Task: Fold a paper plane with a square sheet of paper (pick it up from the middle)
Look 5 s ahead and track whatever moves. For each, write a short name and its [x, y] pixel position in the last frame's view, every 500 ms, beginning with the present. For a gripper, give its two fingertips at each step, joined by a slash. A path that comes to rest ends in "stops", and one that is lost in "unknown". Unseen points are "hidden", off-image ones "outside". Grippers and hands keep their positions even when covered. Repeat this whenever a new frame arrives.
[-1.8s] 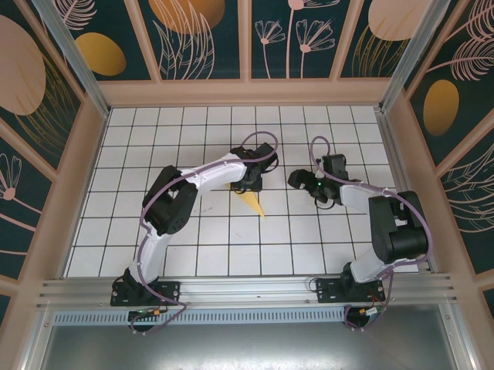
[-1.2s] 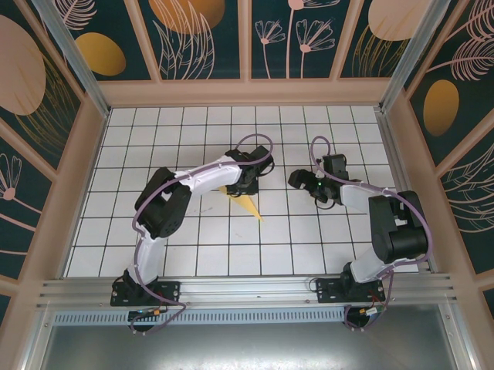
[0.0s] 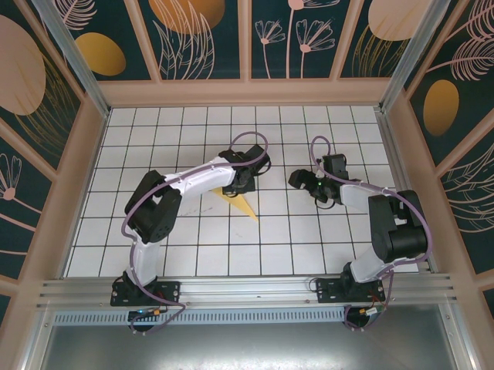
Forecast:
yellow folded paper: [234, 198] [247, 180] [245, 194] [240, 196] [240, 195] [247, 192] [253, 188] [254, 190] [252, 193] stops
robot's left gripper: [236, 188]/[237, 188] [244, 169]/[245, 169] [239, 182]/[240, 182] [232, 186]/[233, 186] [231, 186]/[232, 185] [227, 182]/[241, 177] [241, 188]/[248, 185] [246, 187]/[247, 186] [243, 192]/[244, 192] stops
robot's right gripper: [291, 181]/[309, 190] [291, 181]/[309, 190] [276, 186]/[292, 193] [251, 186]/[260, 191] [246, 186]/[248, 187] [258, 173]/[258, 173] [259, 173]/[260, 173] [262, 175]/[270, 178] [260, 191]/[267, 193] [253, 189]/[261, 191] [252, 193]/[264, 194]

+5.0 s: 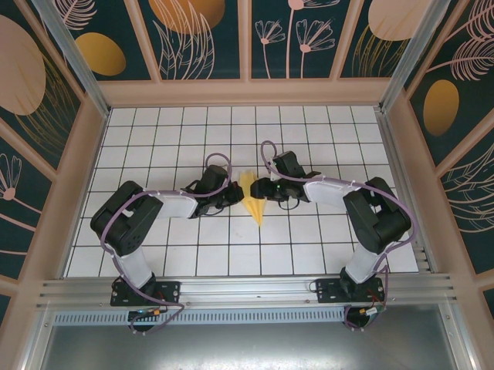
yellow folded paper: [252, 194] [252, 194] [252, 194] [252, 194] [252, 194] [252, 194] [252, 195] [251, 195] [257, 183] [267, 164] [268, 163]
robot's left gripper: [241, 194]/[242, 194] [241, 194]/[242, 194] [241, 194]/[242, 194] [241, 194]/[242, 194] [242, 194]/[242, 194] [242, 194]/[242, 194] [242, 195]/[243, 195] [242, 195]/[243, 195] [229, 189]/[242, 184] [210, 189]/[233, 180] [209, 193]/[232, 184]
robot's right gripper: [252, 193]/[264, 194] [256, 196]/[264, 196] [255, 201]/[263, 201] [256, 204]/[262, 204] [253, 206]/[260, 206] [248, 206]/[258, 205] [254, 203]/[261, 203] [256, 202]/[260, 201] [259, 196]/[261, 196] [271, 169]/[274, 169] [271, 170]/[274, 170]

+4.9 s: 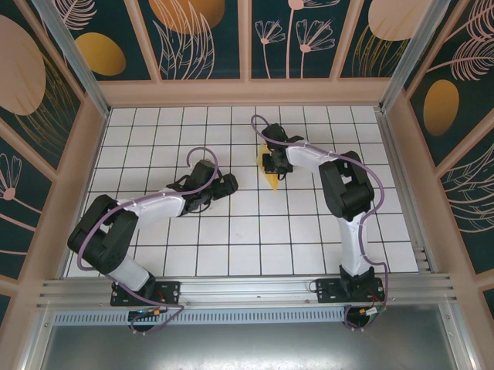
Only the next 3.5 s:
robot's left gripper: [209, 192]/[232, 183] [209, 193]/[232, 185] [204, 180]/[226, 171] [183, 158]/[206, 147] [129, 166]/[155, 152] [117, 182]/[143, 169] [123, 173]/[151, 165] [127, 171]/[154, 165]
robot's right gripper: [271, 169]/[275, 169] [270, 170]/[274, 170] [268, 163]/[275, 163] [283, 141]/[299, 145] [353, 142]/[378, 158] [353, 168]/[379, 180] [338, 164]/[365, 169] [335, 166]/[362, 170]

